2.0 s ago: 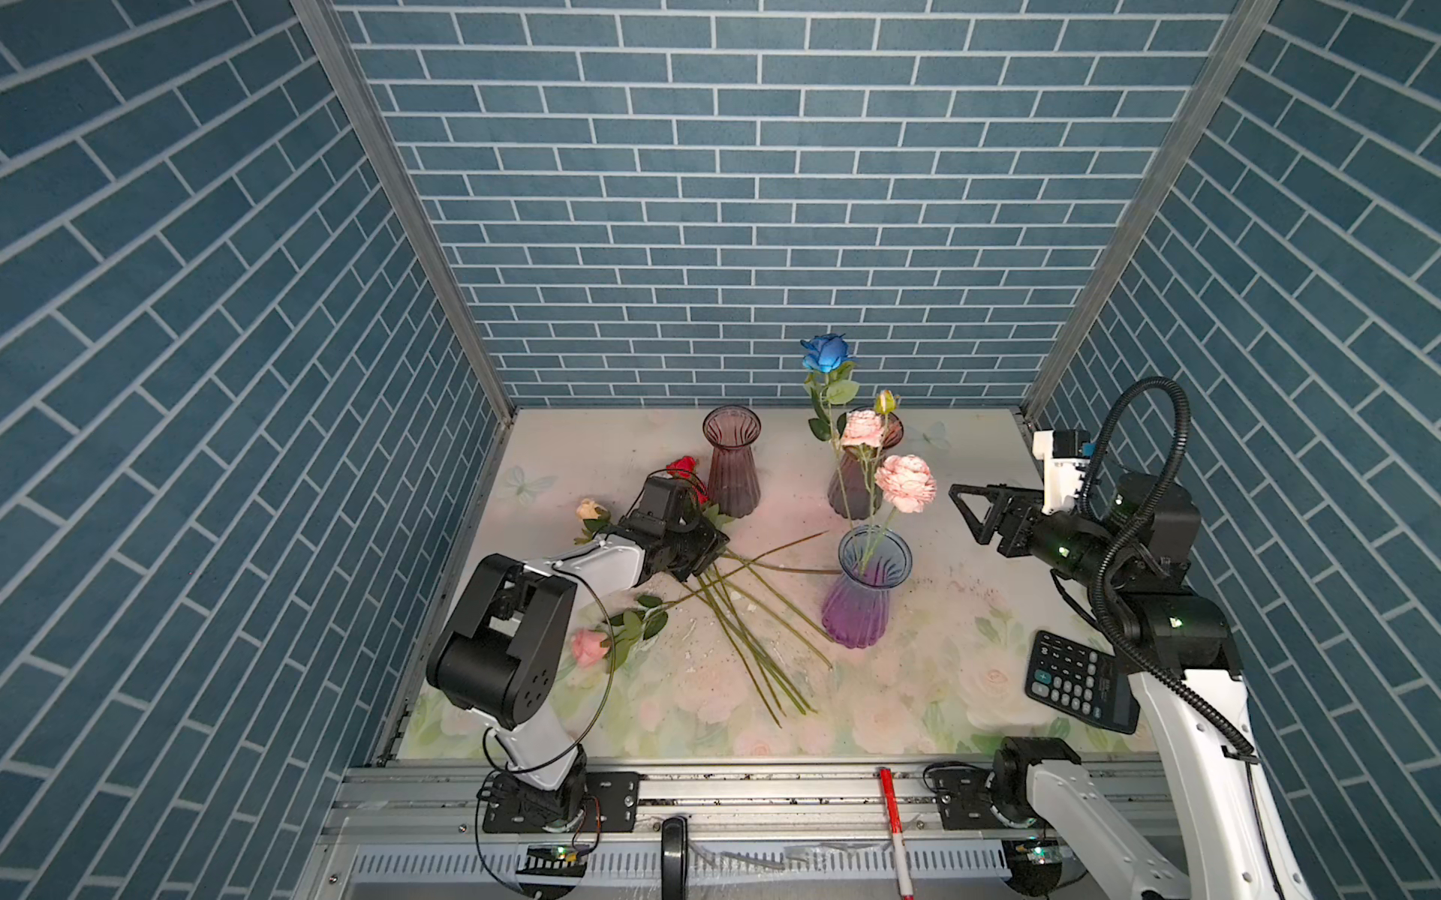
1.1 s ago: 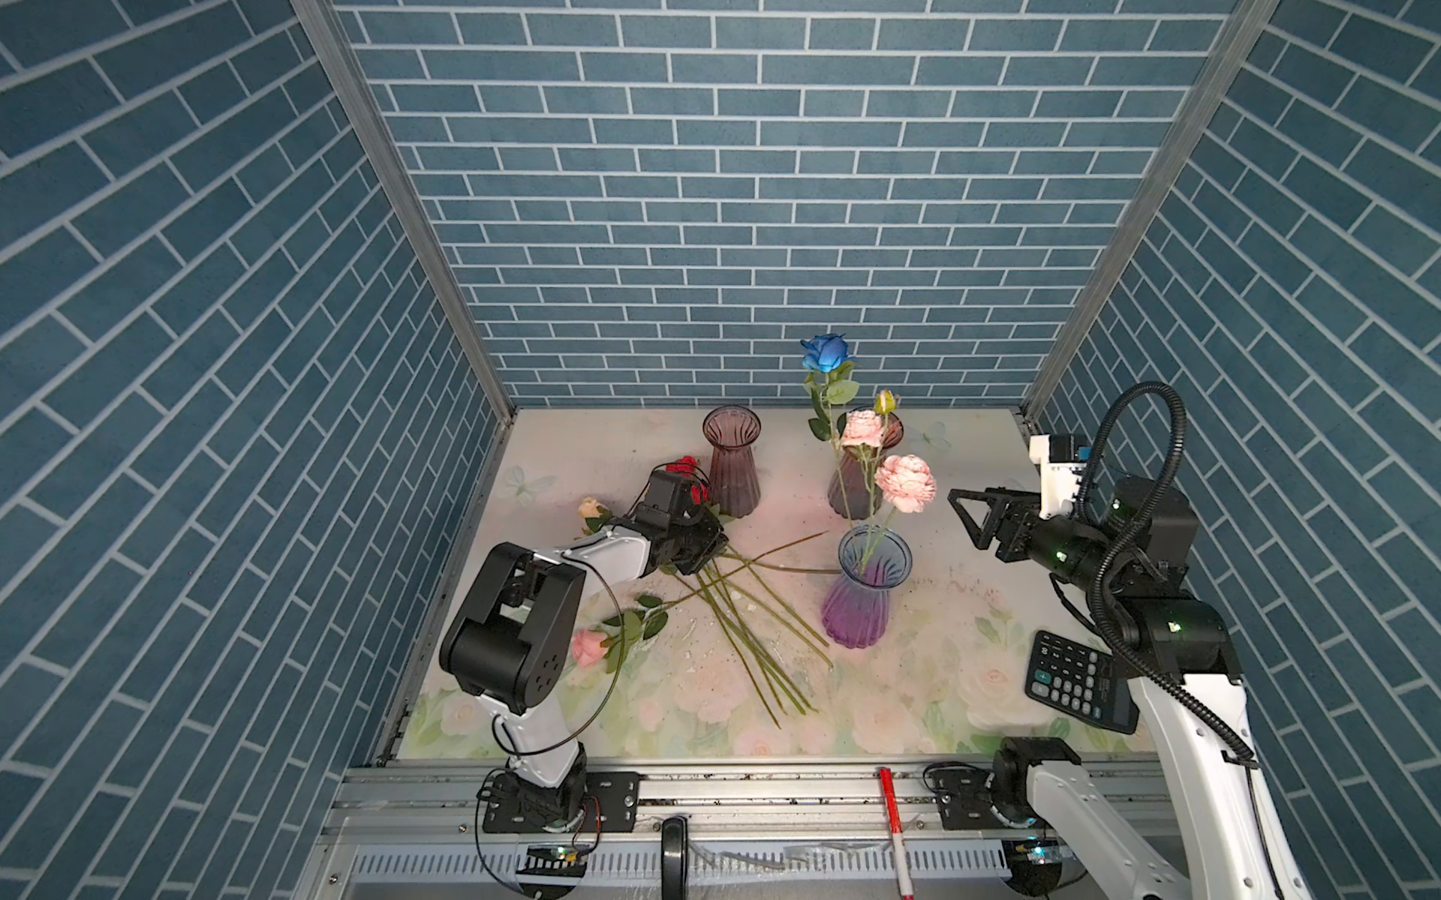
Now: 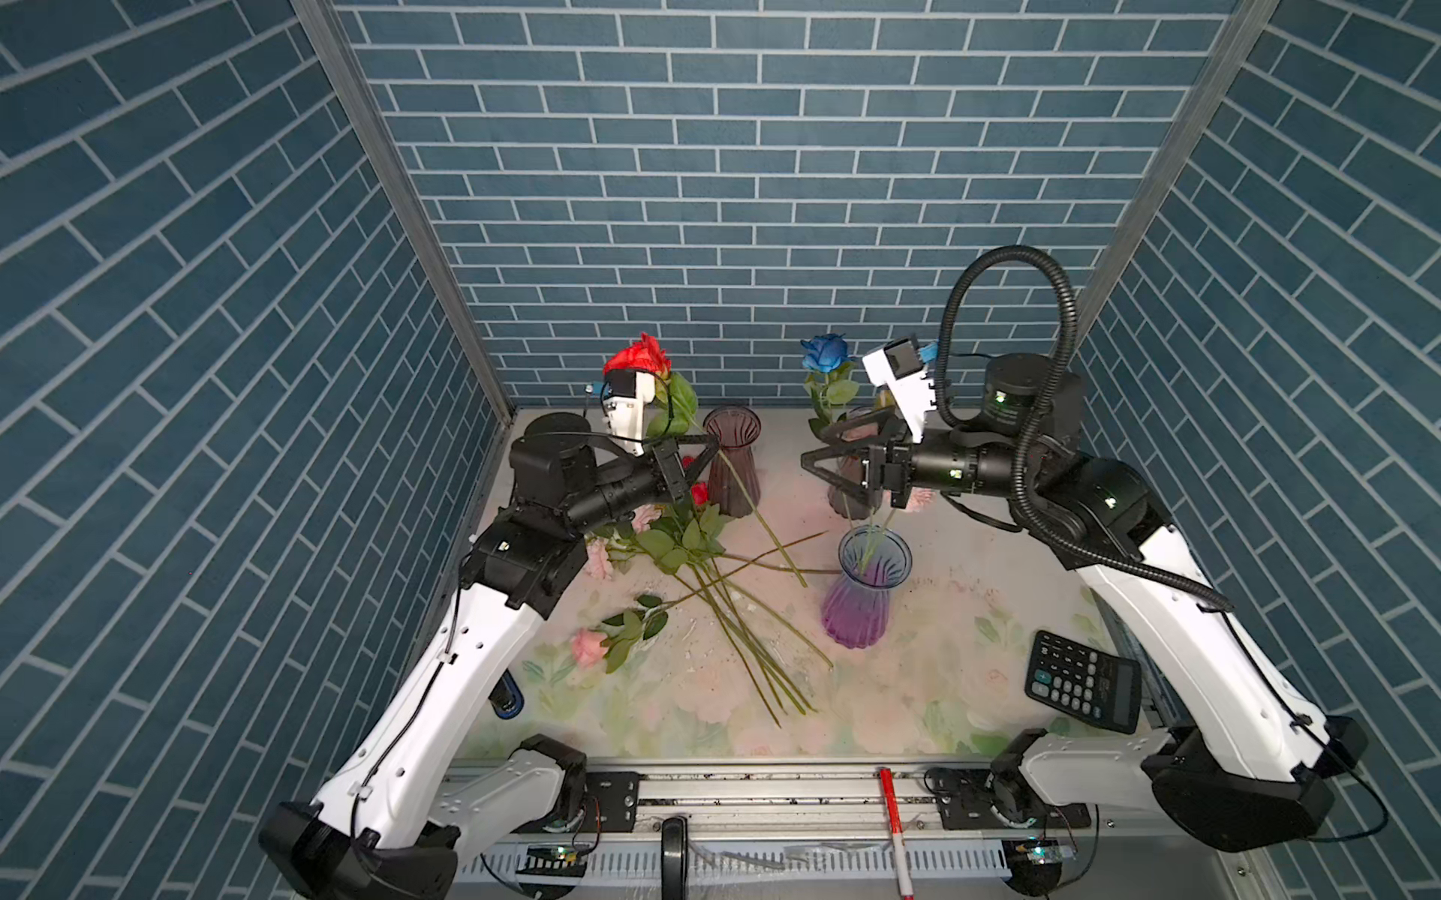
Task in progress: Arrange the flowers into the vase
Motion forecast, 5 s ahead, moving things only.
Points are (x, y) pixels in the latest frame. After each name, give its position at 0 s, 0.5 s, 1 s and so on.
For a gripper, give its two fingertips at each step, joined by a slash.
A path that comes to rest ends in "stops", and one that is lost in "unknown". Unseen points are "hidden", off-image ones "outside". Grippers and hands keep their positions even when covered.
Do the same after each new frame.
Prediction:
large red rose: (696, 439) (739, 442) (800, 421) (879, 388) (930, 403) (973, 425) (958, 461) (941, 498) (926, 518) stops
robot's left gripper: (716, 441)/(717, 440) (768, 450)/(769, 450) (769, 446)/(785, 456) (732, 450)/(754, 457) (735, 460)/(757, 464) stops
robot's right gripper: (805, 460)/(823, 435) (772, 482)/(781, 470) (779, 470)/(780, 469) (873, 422)/(875, 421) (895, 426)/(896, 426) (940, 442)/(941, 442) (940, 470)/(941, 471) (914, 475)/(951, 485) (920, 486)/(961, 496) (942, 509)/(990, 523) (996, 511)/(1037, 525)

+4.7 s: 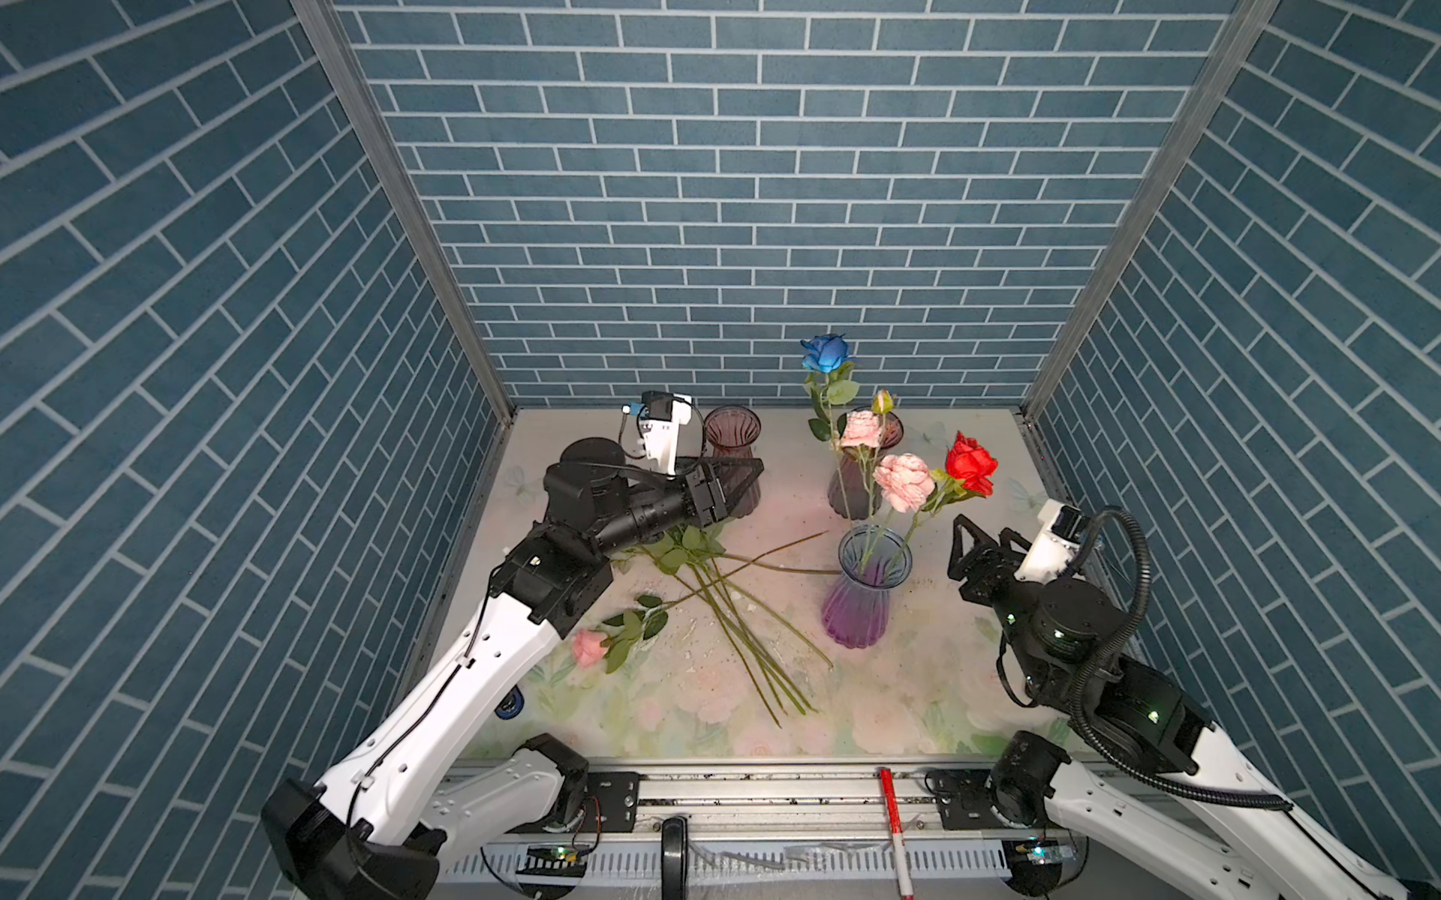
robot's left gripper: (739, 461)/(760, 463) (741, 460)/(760, 461) (738, 462)/(758, 464) (741, 461)/(760, 462) (738, 463)/(759, 464) (721, 519)/(740, 519) (726, 623)/(746, 624) (742, 652)/(767, 649) (674, 635)/(696, 624) (653, 656)/(675, 640) (669, 644)/(691, 630)
robot's right gripper: (957, 518)/(999, 531) (1025, 497)/(1068, 514) (981, 445)/(995, 465) (956, 433)/(963, 440) (967, 436)/(980, 444) (1024, 502)/(1050, 520) (957, 618)/(973, 638) (935, 638)/(950, 657) (920, 659)/(935, 680) (916, 661)/(929, 684) (935, 620)/(947, 639)

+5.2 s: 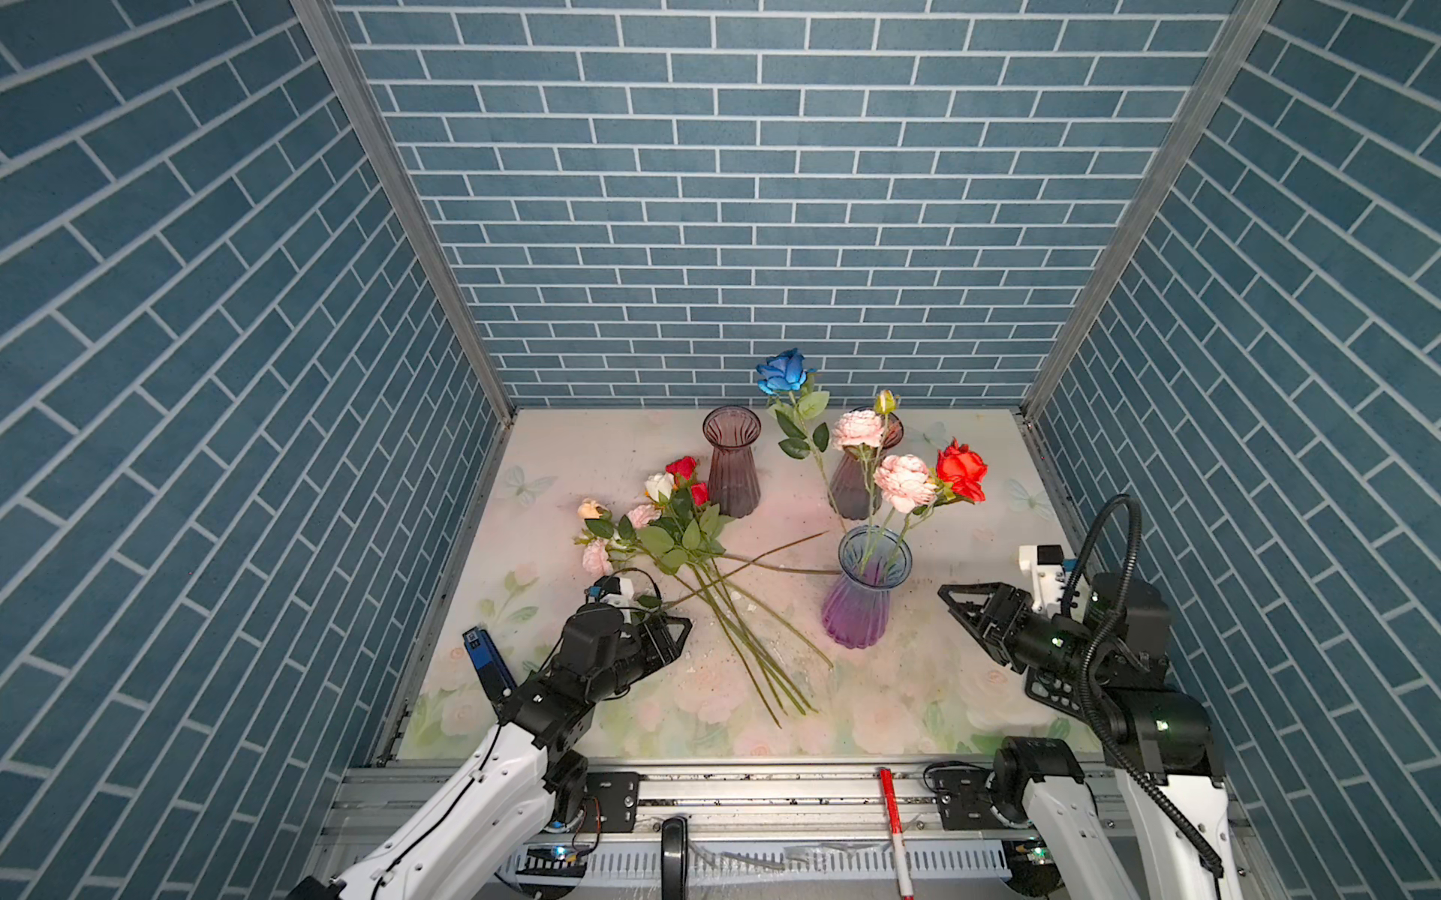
large red rose: (921, 524) (921, 524) (920, 524) (915, 521) (897, 516) (895, 504) (947, 467) (1013, 410) (1045, 372) stops
blue and purple glass vase: (865, 587) (865, 587) (865, 587) (862, 587) (856, 587) (874, 586) (920, 551) (966, 487) (993, 442) (998, 426) (992, 427)
blue rose: (815, 459) (815, 459) (815, 459) (811, 461) (795, 489) (805, 522) (857, 461) (913, 384) (949, 341) (958, 333) (960, 329)
pink two-bloom flower with bud: (883, 488) (883, 488) (883, 488) (877, 488) (855, 491) (857, 492) (911, 450) (975, 387) (1009, 347) (1018, 336) (1018, 337)
robot's right gripper: (941, 590)/(951, 606) (912, 573)/(923, 584) (894, 576)/(909, 585) (887, 571)/(900, 578) (884, 566)/(890, 570) (898, 569)/(902, 571) (957, 521)/(961, 525) (1006, 460)/(1010, 463) (1031, 412)/(1034, 415) stops

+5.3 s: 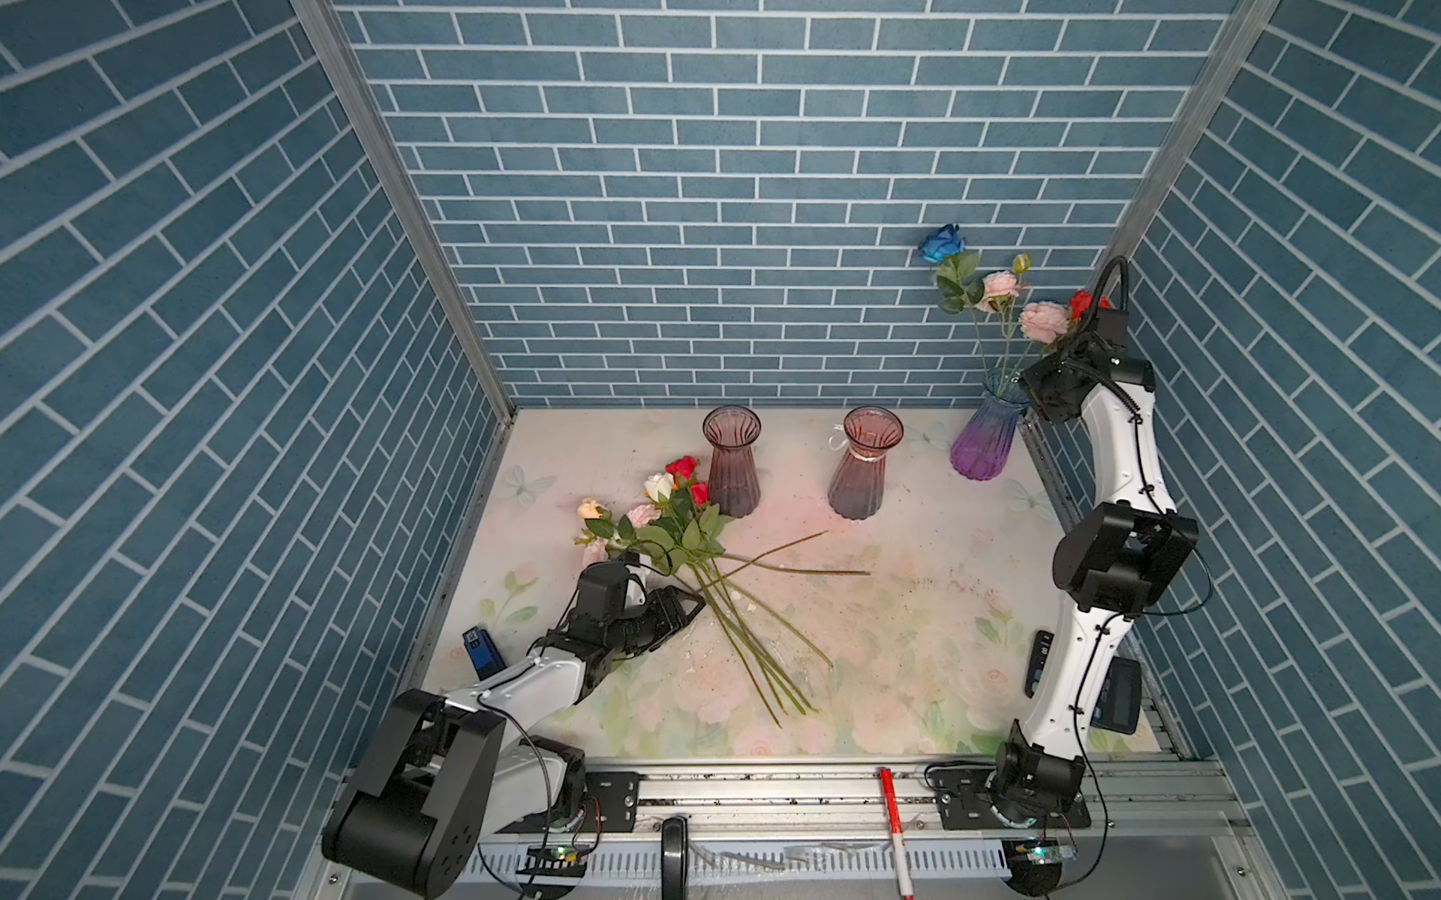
reddish glass vase with ribbon: (862, 463) (862, 463) (862, 463) (862, 463) (861, 465) (860, 490) (844, 585) stops
robot's left gripper: (685, 616)/(704, 601) (684, 614)/(703, 600) (684, 612)/(703, 598) (684, 611)/(703, 597) (684, 611)/(703, 597) (684, 612)/(703, 598) (676, 607)/(694, 594) (661, 618)/(679, 605) (664, 627)/(681, 615) (667, 624)/(685, 610) (682, 567)/(697, 555)
robot's right gripper: (1021, 382)/(1032, 399) (1031, 376)/(1043, 396) (963, 396)/(976, 413) (884, 403)/(902, 414) (882, 435)/(892, 439) (882, 463)/(886, 464) (871, 558)/(875, 559) (869, 567)/(876, 570) (906, 532)/(925, 539) (924, 641)/(939, 653) (910, 619)/(921, 630)

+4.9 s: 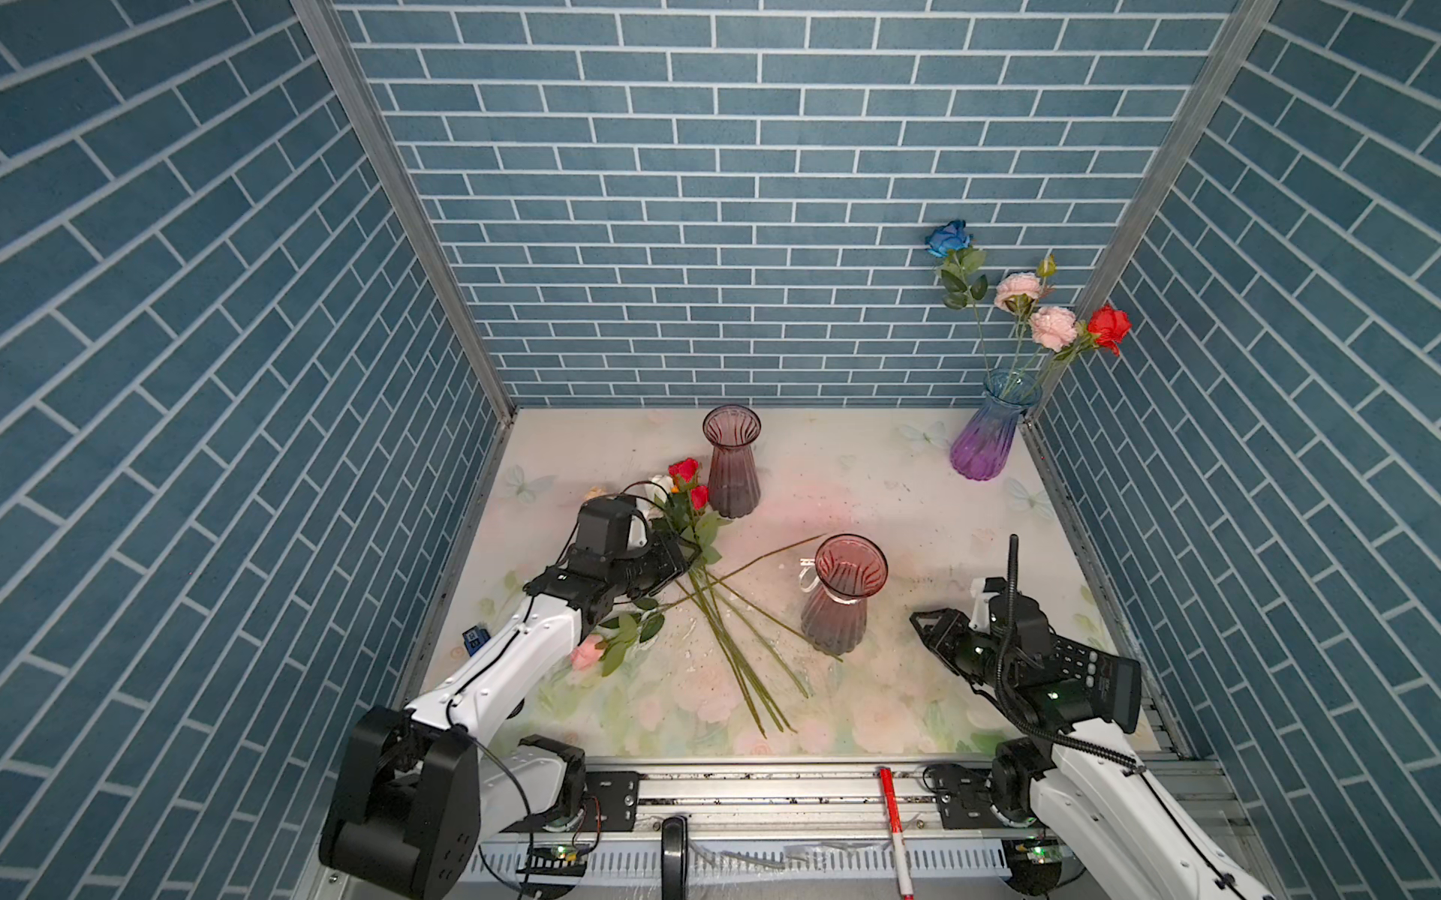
white rose with broad leaves: (698, 576) (698, 576) (698, 576) (698, 576) (703, 565) (709, 534) (707, 527) (704, 564) (703, 568) (701, 567) (691, 534)
small white rose: (707, 580) (707, 580) (707, 580) (707, 580) (708, 567) (705, 528) (698, 519) (698, 559) stops
robot's left gripper: (683, 562)/(700, 549) (674, 588)/(686, 579) (679, 601)/(690, 592) (713, 581)/(725, 573) (729, 581)/(733, 578) (734, 539)/(735, 538) (724, 531)/(730, 527) (711, 550)/(728, 539) (704, 587)/(717, 581) (704, 590)/(710, 587) (701, 559)/(703, 559)

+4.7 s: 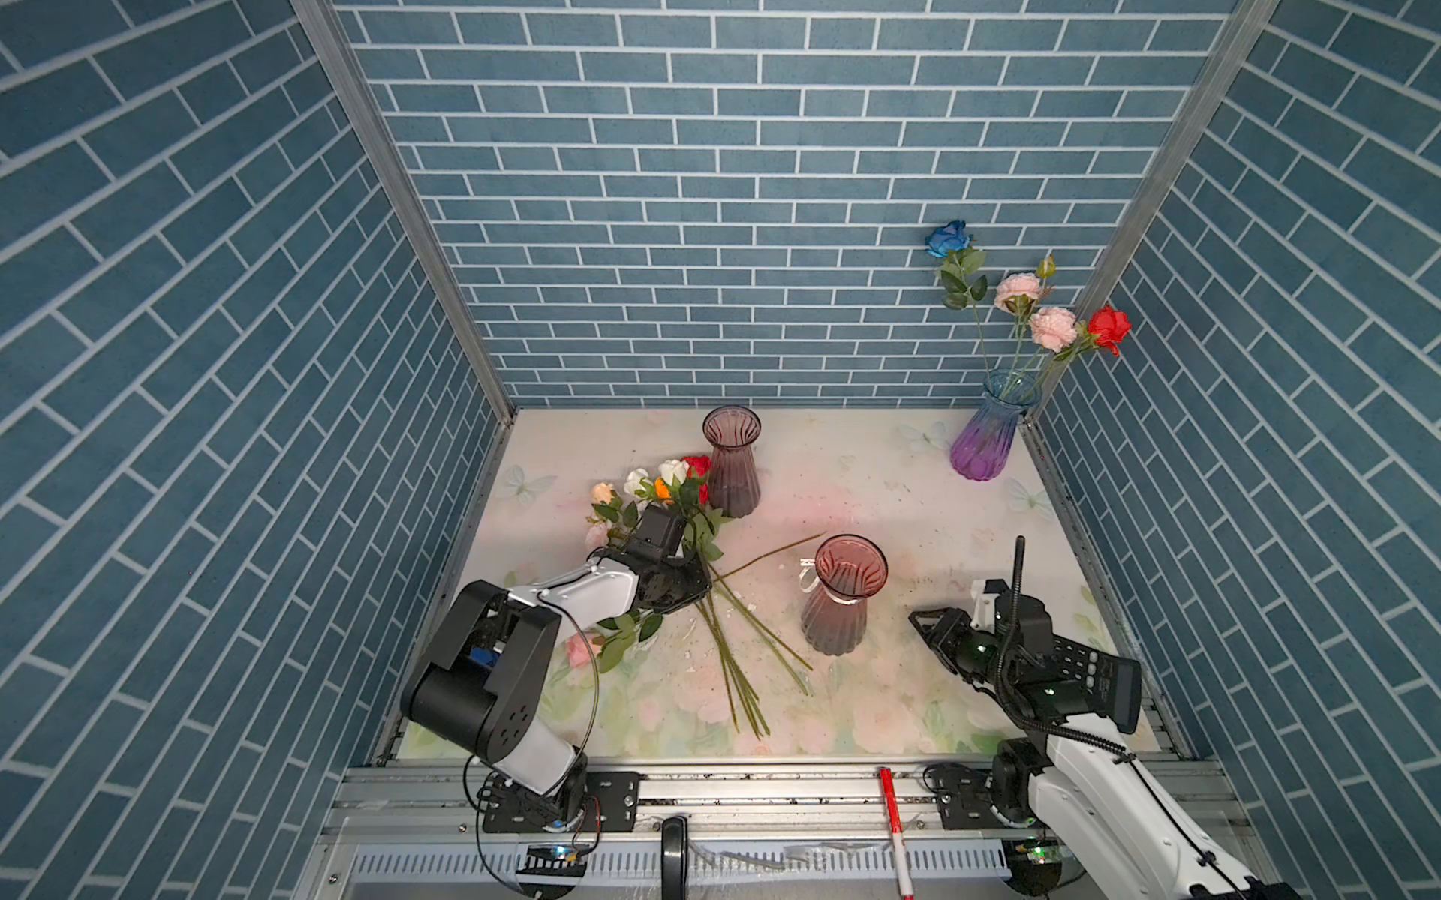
white rose with broad leaves: (700, 565) (684, 513) (682, 405) (788, 355) (829, 326) (869, 405) (901, 472) stops
robot's left gripper: (706, 587)/(708, 586) (695, 541)/(696, 540) (715, 452)/(717, 452) (807, 428)/(809, 428) (840, 406)/(843, 407) (852, 454)/(864, 462) (747, 512)/(787, 533) (664, 582)/(718, 582) (689, 575)/(718, 567) (709, 576)/(731, 565) (720, 567)/(729, 562)

